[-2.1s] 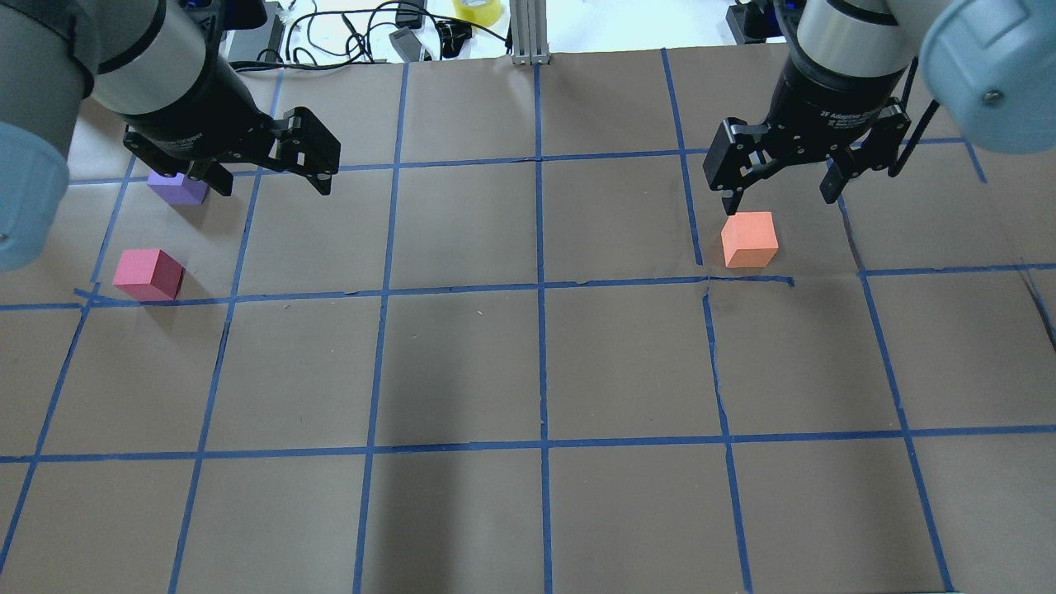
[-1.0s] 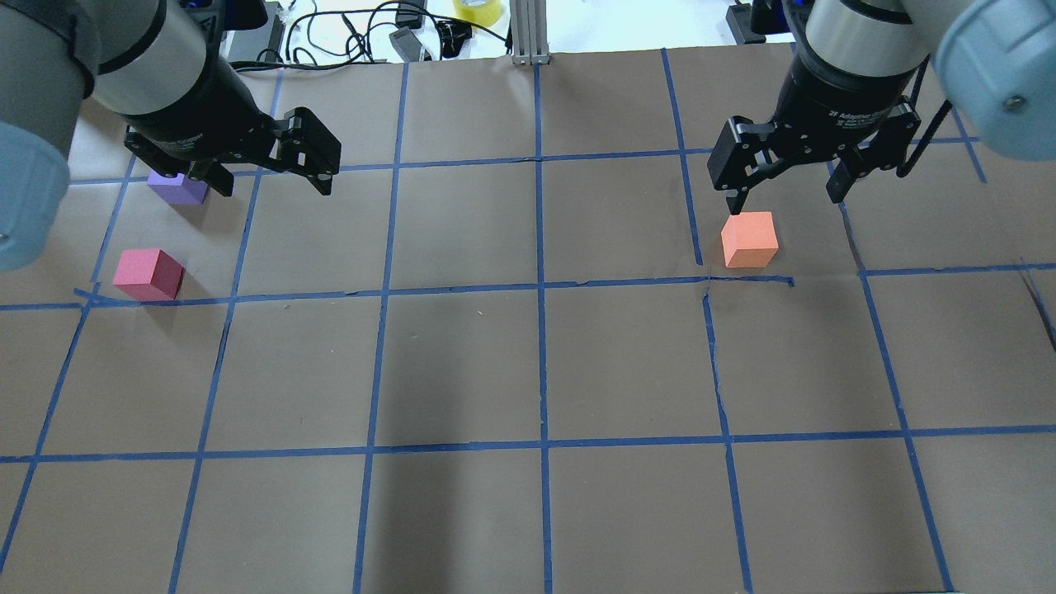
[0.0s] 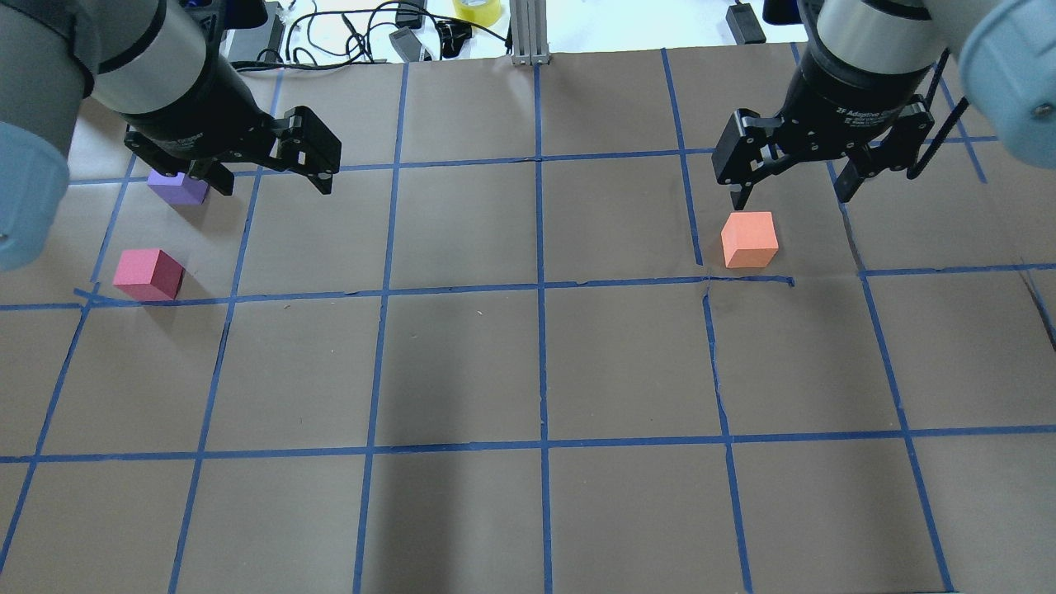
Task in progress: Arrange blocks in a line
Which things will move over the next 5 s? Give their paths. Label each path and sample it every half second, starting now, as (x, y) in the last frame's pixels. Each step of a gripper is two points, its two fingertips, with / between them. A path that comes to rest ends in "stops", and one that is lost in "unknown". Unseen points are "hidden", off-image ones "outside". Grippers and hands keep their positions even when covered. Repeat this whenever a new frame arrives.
orange block: (749, 239) (749, 239) (749, 239) (749, 239) (749, 239) (749, 239) (749, 239) (749, 239) (750, 233) (736, 225) (660, 203)
robot's right gripper: (740, 201)/(836, 194) (740, 200)/(835, 193) (743, 204)/(837, 199) (763, 197)/(851, 195) (756, 174)/(833, 170) (736, 182)/(802, 177) (738, 205)/(798, 201) (734, 223)/(792, 220) (732, 231)/(783, 229) (731, 215)/(765, 215) (653, 188)/(689, 187)

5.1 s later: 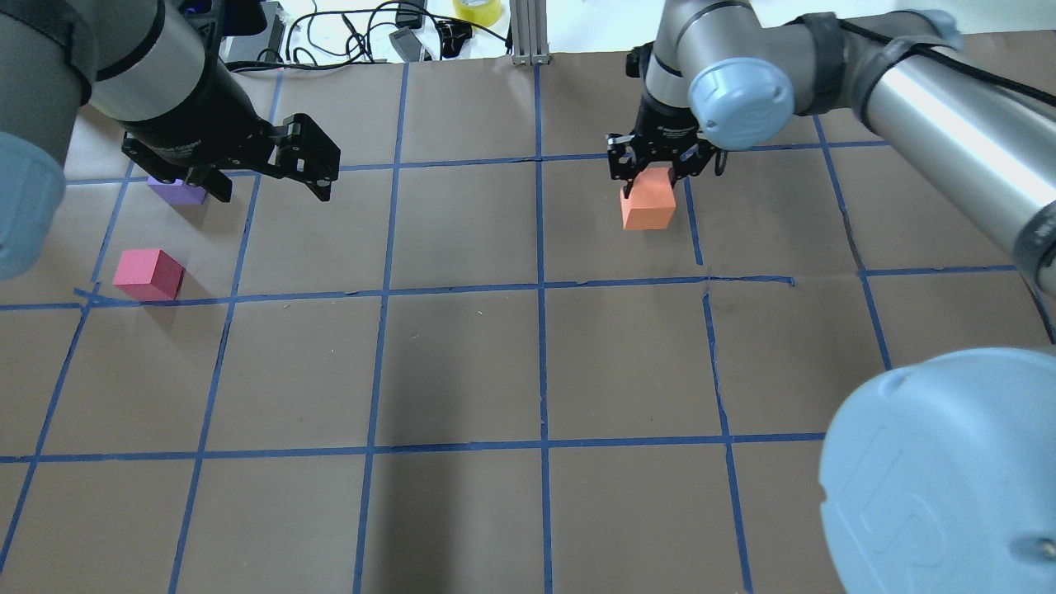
orange block: (647, 200) (558, 207) (531, 216) (510, 226) (498, 231) stops
robot's left gripper: (234, 194)/(324, 192) (234, 194)/(324, 192) (234, 194)/(324, 192) (233, 194)/(323, 192) (233, 194)/(323, 192) (235, 195)/(325, 193) (255, 196)/(341, 193) (315, 196)/(385, 193) (390, 196)/(449, 190) (458, 199)/(513, 192) (468, 214)/(523, 208)
robot's right gripper: (632, 191)/(668, 190) (534, 203)/(567, 199) (501, 225)/(533, 221) (488, 229)/(521, 226) (474, 212)/(530, 208) (536, 152)/(597, 151) (637, 136)/(708, 128) (710, 212)/(793, 203) (723, 244)/(809, 234) (729, 245)/(815, 234) (729, 252)/(815, 241)

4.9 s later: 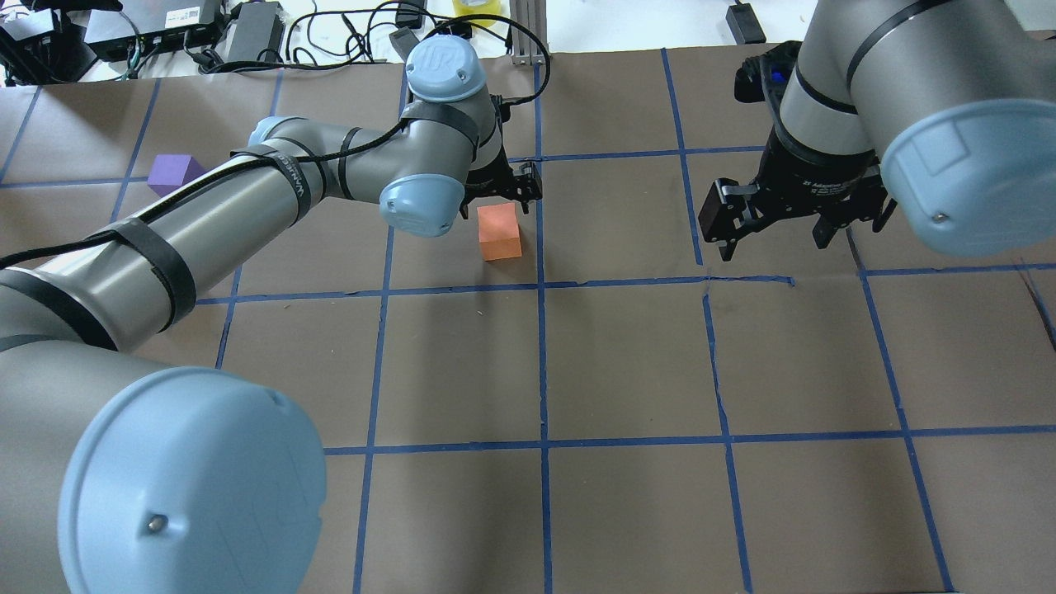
orange block: (498, 231) (498, 231) (495, 227) (492, 222) (438, 215) (316, 204) (194, 194) (148, 198) (144, 200) (154, 204) (157, 207)
robot's left gripper: (468, 212)/(523, 206) (468, 229)/(522, 224) (474, 232)/(526, 228) (486, 233)/(517, 231) (446, 209)/(478, 207) (318, 175)/(352, 172) (179, 187)/(213, 190) (128, 198)/(159, 202) (134, 197)/(163, 201) (141, 201)/(169, 205) (142, 206)/(170, 209)
robot's right gripper: (729, 251)/(816, 240) (730, 253)/(817, 241) (734, 259)/(822, 247) (733, 252)/(820, 241) (739, 229)/(830, 218) (747, 225)/(842, 214) (749, 225)/(844, 214) (741, 227)/(836, 216) (734, 231)/(827, 222) stops

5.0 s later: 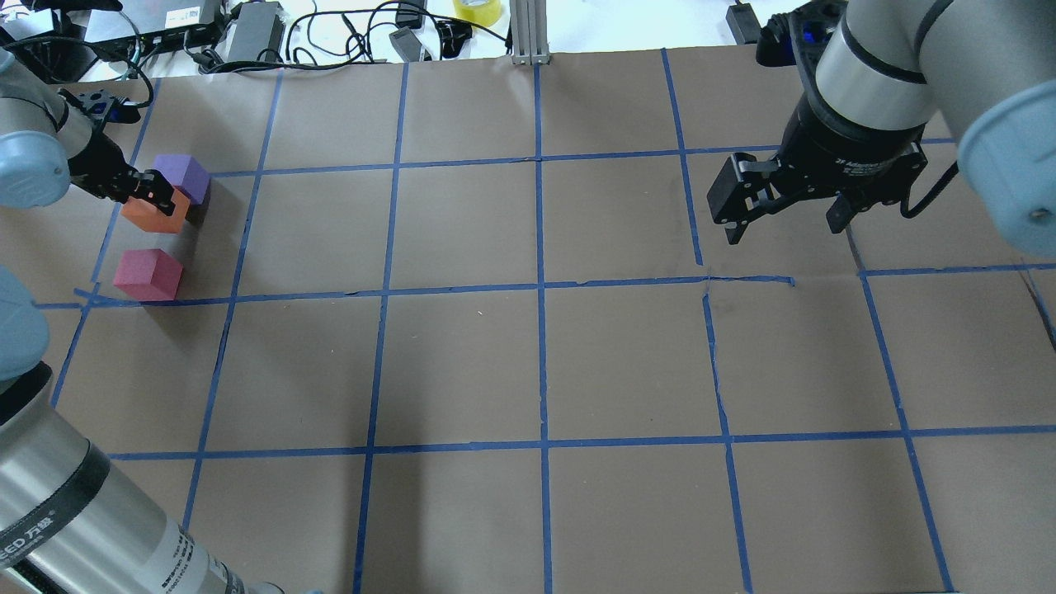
robot's left gripper: (142, 206)/(170, 209) (147, 211)/(175, 213) (154, 219)/(181, 220) (156, 225)/(185, 227) (136, 217)/(184, 221) (110, 204)/(163, 207) (23, 181)/(90, 188) (32, 169)/(115, 171) (188, 167)/(278, 150) (264, 184)/(356, 166) (260, 182)/(351, 174)

